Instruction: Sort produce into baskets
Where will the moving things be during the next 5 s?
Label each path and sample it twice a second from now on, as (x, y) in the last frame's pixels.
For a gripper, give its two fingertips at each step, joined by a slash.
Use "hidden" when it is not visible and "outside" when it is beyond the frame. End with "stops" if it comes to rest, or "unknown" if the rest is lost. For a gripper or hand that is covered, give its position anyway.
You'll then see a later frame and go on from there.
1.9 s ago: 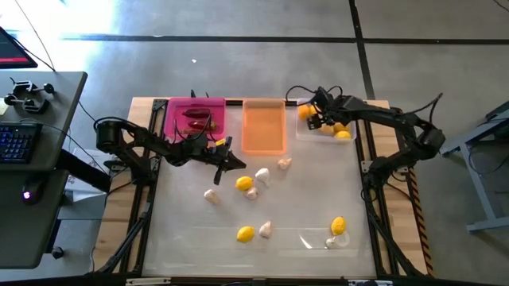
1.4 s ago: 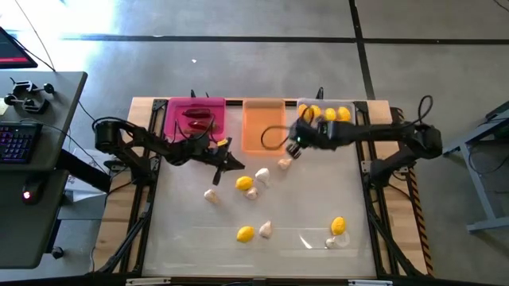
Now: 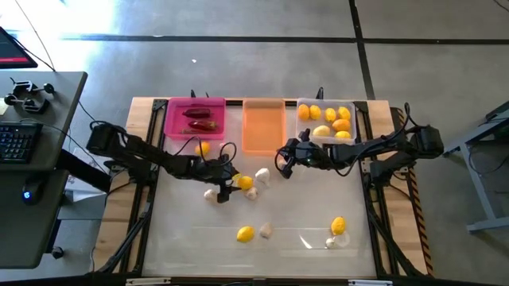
yellow lemon: (245, 183) (247, 181) (249, 180) (250, 180) (251, 180) (250, 178) (250, 178) (250, 180) (253, 181) (257, 182) (258, 181)
robot's left gripper: (241, 175)/(241, 188) (242, 177)/(242, 188) (243, 176)/(244, 185) (244, 172)/(245, 184) (247, 176)/(246, 187) (246, 173)/(246, 174) (246, 172)/(245, 179) (248, 173)/(245, 184) stops
robot's right gripper: (277, 151)/(277, 151) (276, 152)/(276, 152) (275, 154)/(275, 154) (275, 154)/(275, 154) (275, 155)/(275, 155) (268, 171)/(268, 170) (266, 177)/(267, 168) (266, 177)/(266, 168) (266, 177)/(266, 168) (266, 185)/(267, 175) (259, 189)/(261, 176)

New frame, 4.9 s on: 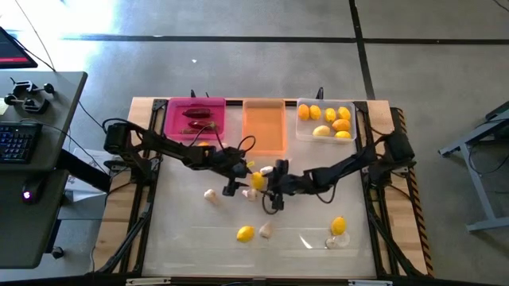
yellow lemon: (258, 181) (258, 181) (255, 180) (268, 162) (280, 145) hidden hidden hidden hidden hidden hidden
robot's right gripper: (261, 191)/(262, 177) (260, 190)/(259, 177) (257, 185)/(256, 173) (255, 182)/(255, 173) (271, 157)/(274, 148) (308, 127)/(315, 120) (314, 124)/(322, 118) (314, 125)/(322, 121) (314, 125)/(322, 121) (316, 122)/(322, 116) (319, 123)/(322, 115)

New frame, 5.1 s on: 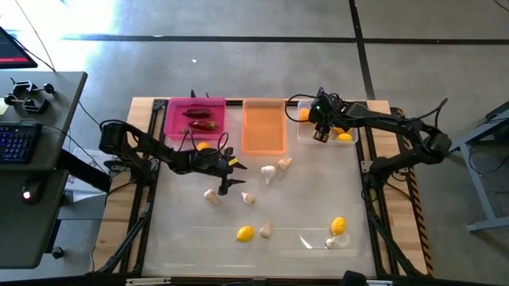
robot's left gripper: (247, 170)/(245, 181) (247, 169)/(246, 180) (247, 169)/(246, 180) (247, 169)/(246, 180) (238, 162)/(238, 174) (215, 163)/(217, 171) (205, 168)/(206, 169) (200, 159)/(204, 166) (196, 147)/(203, 155) stops
robot's right gripper: (318, 124)/(321, 115) (317, 129)/(321, 117) (316, 128)/(320, 118) (308, 128)/(308, 127) (302, 138)/(302, 138) (290, 148)/(290, 148) (283, 154)/(283, 154) (286, 154)/(286, 154) stops

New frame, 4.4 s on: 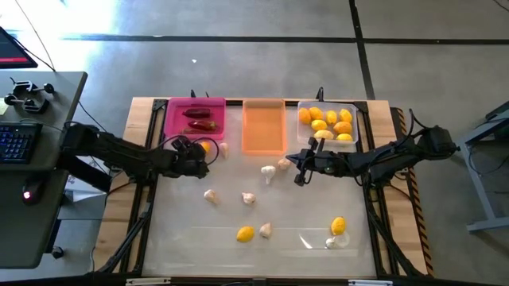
orange-yellow lemon: (204, 148) (207, 151) (210, 154) (213, 157) (216, 161) (218, 164) stops
robot's left gripper: (196, 144)/(204, 155) (194, 145)/(202, 155) (198, 147)/(203, 155) (205, 157)/(207, 160) (211, 168)/(212, 172) (206, 167)/(208, 177) (207, 168)/(210, 179) (208, 166)/(212, 178) (212, 157)/(215, 169) (219, 156)/(219, 168) (219, 155)/(218, 167)

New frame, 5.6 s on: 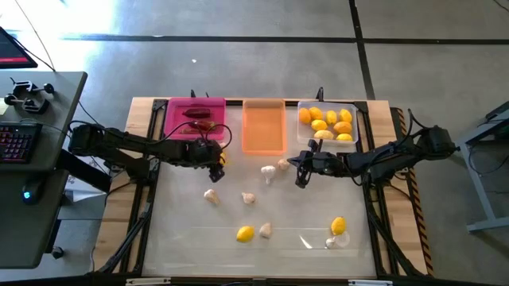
orange-yellow lemon: (218, 160) (218, 158) (217, 157) (217, 156) (219, 155) (220, 154) (221, 152) (222, 151) (223, 150) stops
pinkish garlic bulb: (224, 149) (224, 148) (224, 147) (224, 147) (226, 146) (227, 144) (228, 143) (228, 143) (228, 141) stops
robot's left gripper: (216, 155)/(222, 164) (212, 152)/(220, 160) (213, 153)/(220, 162) (209, 152)/(215, 162) (212, 149)/(218, 159) (214, 149)/(219, 159) (220, 153)/(220, 154) (216, 146)/(222, 157) stops

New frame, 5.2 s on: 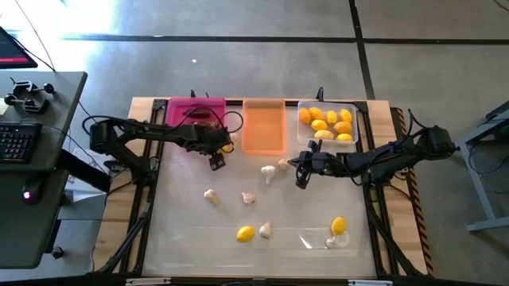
orange-yellow lemon: (225, 148) (236, 150) (236, 150) (235, 150) (235, 150) hidden hidden hidden hidden hidden hidden
robot's left gripper: (213, 143)/(218, 155) (217, 150)/(221, 163) (228, 162)/(228, 167) (226, 160)/(226, 161) (221, 158)/(221, 158) stops
robot's right gripper: (288, 162)/(288, 162) (288, 162)/(288, 162) (285, 164)/(285, 164) (271, 163)/(271, 163) (243, 168)/(244, 159) (229, 158)/(231, 145) (232, 152)/(235, 140) (232, 157)/(235, 146) (232, 166)/(232, 157) (259, 154)/(261, 145) (296, 128)/(303, 121)

